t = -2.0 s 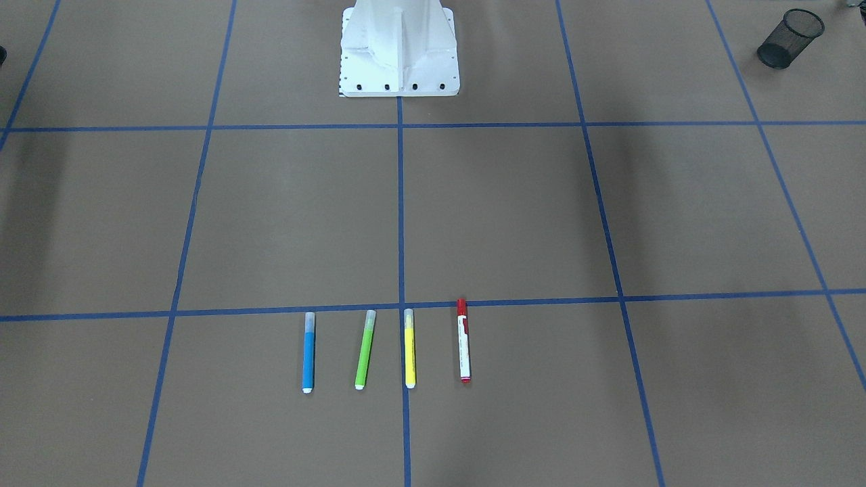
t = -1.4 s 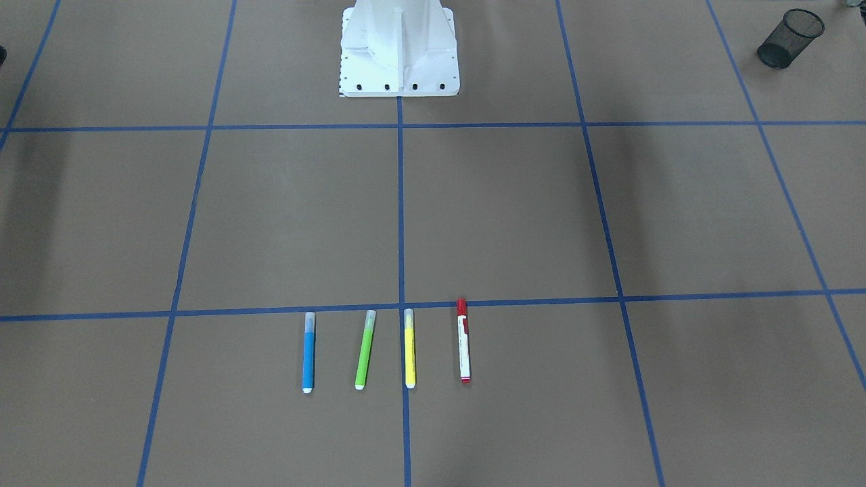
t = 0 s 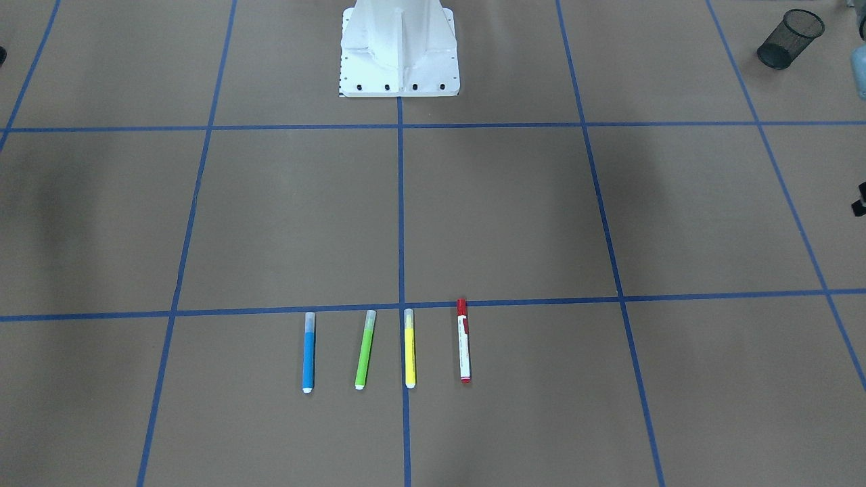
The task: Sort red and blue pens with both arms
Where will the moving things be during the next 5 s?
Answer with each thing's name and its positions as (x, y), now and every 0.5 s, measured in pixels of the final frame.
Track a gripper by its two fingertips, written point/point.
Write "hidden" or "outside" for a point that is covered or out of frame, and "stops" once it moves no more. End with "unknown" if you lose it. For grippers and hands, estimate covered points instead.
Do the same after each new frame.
robot's left gripper: outside/(850, 214) (811, 288)/(752, 275) (702, 325)/(643, 313) (568, 322)/(512, 319) (509, 328)/(458, 325) (486, 328)/(441, 326) (481, 332)/(442, 329) (475, 330)/(442, 327) (468, 326)/(438, 324) stops
robot's right gripper: outside outside (2, 302)/outside (81, 308)/(13, 314) (120, 311)/(54, 315) (151, 309)/(86, 313) (155, 313)/(91, 317) stops

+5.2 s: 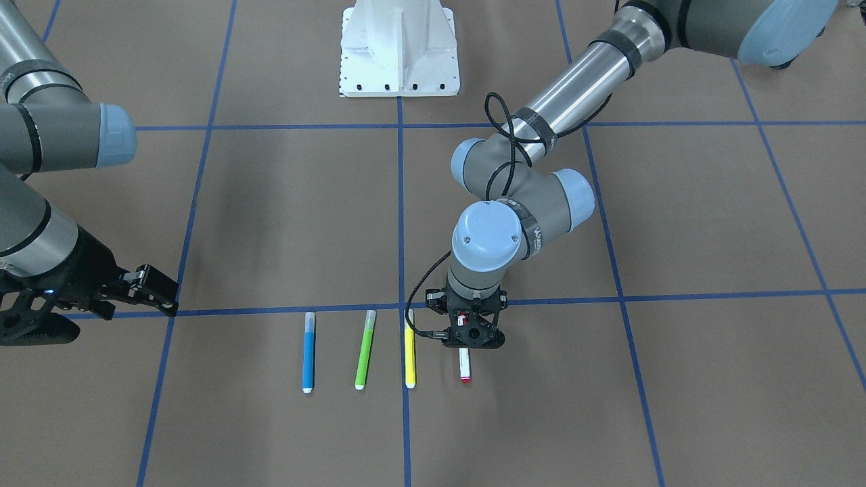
red and white marker: (464, 341) (476, 352) (500, 356) (546, 346) (592, 335) (609, 331) (609, 331) (609, 330) (622, 331) (636, 331) (659, 328)
blue marker: (309, 352) (309, 352) (309, 352) (309, 352) (309, 352) (309, 352) (309, 352) (309, 352) (301, 350) (293, 348) (271, 342)
robot's left gripper: (460, 326)/(448, 325) (460, 330)/(451, 330) (494, 345)/(485, 345) (556, 344)/(547, 344) (599, 314)/(589, 314) (601, 304)/(592, 304) (601, 304)/(592, 304) (602, 304)/(593, 304) (602, 304)/(593, 304) (605, 305)/(596, 305) (649, 304)/(639, 303)
robot's right gripper: (154, 314)/(91, 317) (158, 313)/(95, 316) (213, 316)/(153, 317) (282, 332)/(226, 332) (301, 348)/(255, 349) (307, 344)/(267, 348) (312, 340)/(277, 344) (308, 340)/(281, 344) (302, 341)/(292, 343) (306, 344)/(296, 346) (263, 327)/(252, 329)

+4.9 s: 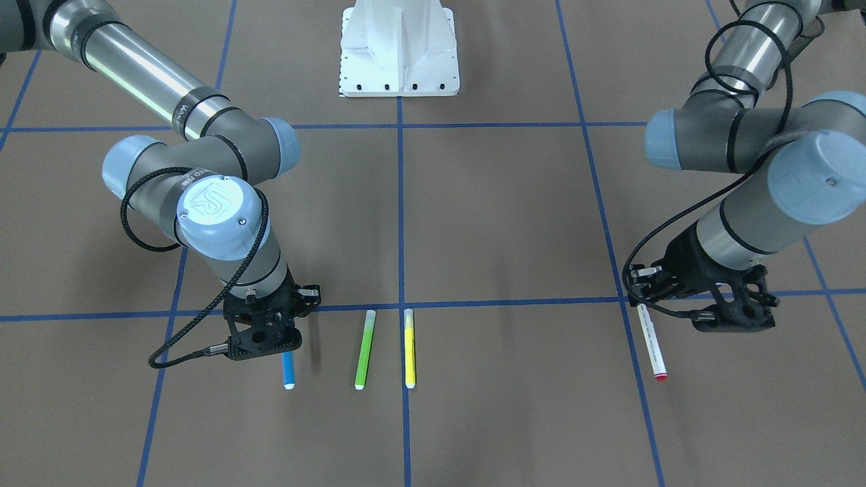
red and white marker: (648, 331) (714, 311) (780, 290) (845, 269) hidden hidden hidden hidden hidden hidden hidden
blue marker: (287, 346) (194, 322) (100, 299) (7, 275) hidden hidden hidden hidden hidden hidden hidden
robot's left gripper: (639, 305)/(630, 305) (677, 278)/(667, 277) (728, 268)/(717, 266) (844, 244)/(830, 242) outside outside outside outside outside outside outside
robot's right gripper: (277, 331)/(266, 333) (167, 313)/(155, 316) (54, 290)/(40, 294) outside outside outside outside outside outside outside outside

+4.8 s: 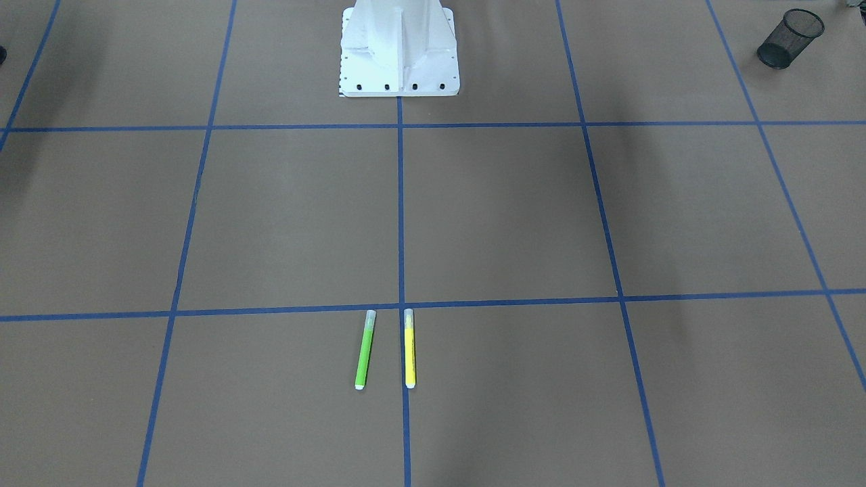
robot's left gripper: outside outside outside outside outside outside outside outside (842, 33)/(836, 35) (817, 16)/(814, 19) outside/(796, 0)

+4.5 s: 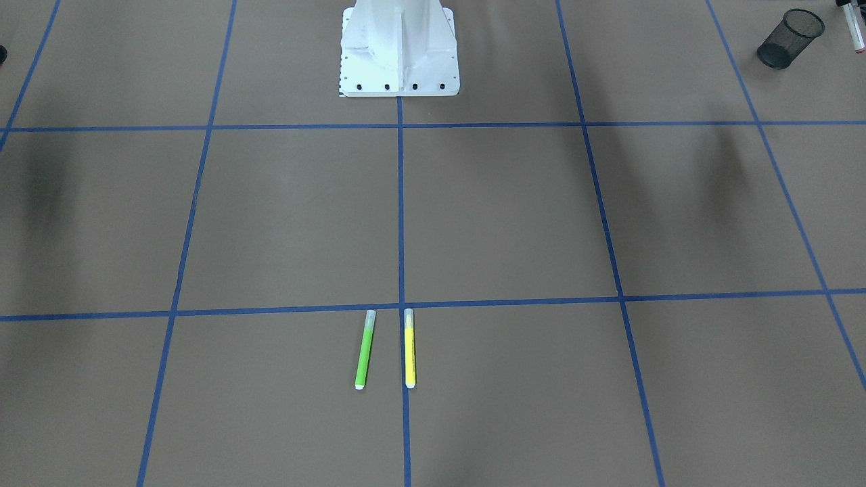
red and white marker: (851, 18) (838, 12) (825, 6) (812, 0) (805, 13) (798, 25) (792, 38) stops
robot's left gripper: (817, 15)/(813, 18) outside/(796, 0) outside outside outside/(777, 5) (779, 3)/(779, 13) (806, 3)/(808, 29) outside outside outside outside

